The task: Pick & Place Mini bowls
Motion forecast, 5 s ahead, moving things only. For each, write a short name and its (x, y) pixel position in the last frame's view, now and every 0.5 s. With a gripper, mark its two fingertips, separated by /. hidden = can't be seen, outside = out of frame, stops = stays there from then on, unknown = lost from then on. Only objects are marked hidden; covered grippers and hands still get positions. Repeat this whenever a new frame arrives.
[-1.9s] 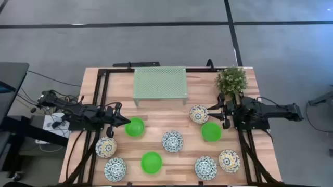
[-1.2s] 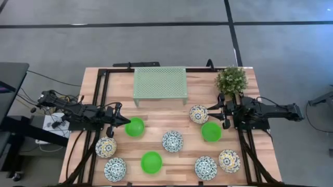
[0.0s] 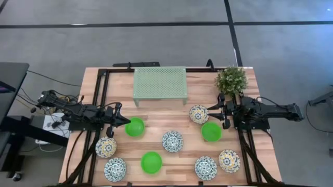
robot's left gripper: (131, 122)/(131, 122) (131, 122)/(131, 122) (131, 122)/(131, 122) (131, 122)/(131, 122) (131, 122)/(131, 122) (130, 120)/(130, 121) (127, 111)/(127, 112) (140, 94)/(141, 97) (148, 91)/(149, 94) stops
robot's right gripper: (207, 114)/(207, 110) (207, 114)/(207, 110) (207, 114)/(207, 110) (207, 114)/(207, 110) (207, 114)/(207, 110) (207, 114)/(207, 110) (213, 102)/(214, 97) (209, 115)/(208, 110) (200, 120)/(200, 115) (199, 124)/(199, 120) (198, 124)/(199, 120)

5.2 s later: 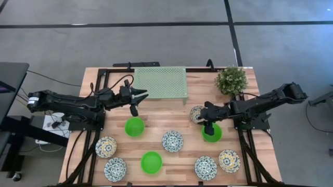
yellow and blue patterned bowl: (199, 115) (201, 118) (198, 118) (197, 118) (195, 118) (190, 113) (181, 90) (168, 81) (160, 81) stops
robot's right gripper: (197, 123)/(197, 119) (197, 126)/(197, 123) (194, 126)/(194, 121) (194, 128)/(194, 122) (193, 130)/(193, 125) (191, 129)/(191, 129) (178, 103)/(178, 103) (167, 91)/(167, 91) (159, 92)/(159, 92) (160, 91)/(160, 90) (163, 94)/(162, 89)

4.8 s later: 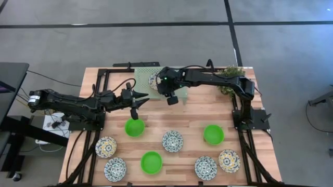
robot's right gripper: (161, 93)/(160, 89) (171, 95)/(169, 89) (187, 118)/(185, 113) (195, 126)/(194, 121) (201, 126)/(200, 122) (185, 128)/(185, 124) (176, 136)/(176, 132) (175, 133)/(175, 129) (177, 133)/(177, 131) (176, 133)/(176, 132) (175, 130)/(175, 130)

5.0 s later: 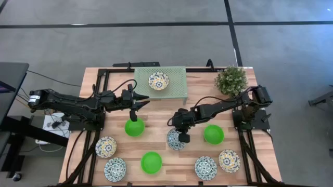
blue and white patterned bowl: (177, 139) (179, 127) (181, 114) (181, 100) (181, 86) (181, 82) (180, 82) (179, 81) (179, 82) (178, 85) (178, 82)
robot's right gripper: (175, 130)/(175, 130) (177, 120)/(177, 120) (179, 106)/(179, 106) (184, 75)/(184, 75) (183, 75)/(183, 75) (184, 75)/(184, 74) (182, 77)/(183, 76) (183, 77)/(184, 76) (182, 76)/(183, 74) (180, 78)/(180, 76) (181, 74)/(181, 72)

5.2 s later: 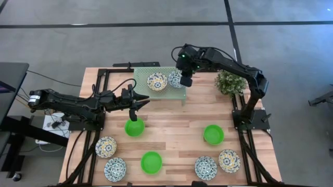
green plastic bowl: (134, 127) (134, 127) (134, 127) (134, 127) (134, 127) (134, 127) (134, 127) (134, 126) (135, 123) (138, 108) (139, 95)
robot's left gripper: (149, 97)/(150, 101) (150, 103)/(150, 107) (149, 116)/(148, 120) (152, 115)/(152, 118) (146, 136)/(146, 138) (138, 134)/(140, 136) (140, 132)/(141, 134) (139, 134)/(140, 136) (140, 134)/(140, 134) (139, 119)/(139, 119) (137, 100)/(137, 100)
robot's right gripper: (181, 75)/(182, 72) (181, 81)/(182, 76) (198, 102)/(197, 98) (194, 114)/(193, 110) (191, 111)/(190, 106) (190, 107)/(189, 102) stops

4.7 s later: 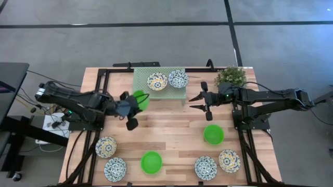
green plastic bowl: (140, 101) (137, 90) (135, 81) (137, 82) stops
green plastic bowl: (151, 163) (151, 163) (151, 163) (151, 163) (151, 163) (151, 163) (151, 163) (151, 163) (151, 163) (151, 163) (151, 150)
robot's left gripper: (142, 110)/(142, 110) (136, 94)/(136, 95) (136, 89)/(136, 90) (139, 93)/(139, 94) (140, 89)/(140, 91) (143, 89)/(143, 93) (143, 96)/(145, 101) (149, 125)/(149, 129) (152, 145)/(152, 149) (152, 149)/(152, 153) (150, 152)/(150, 154)

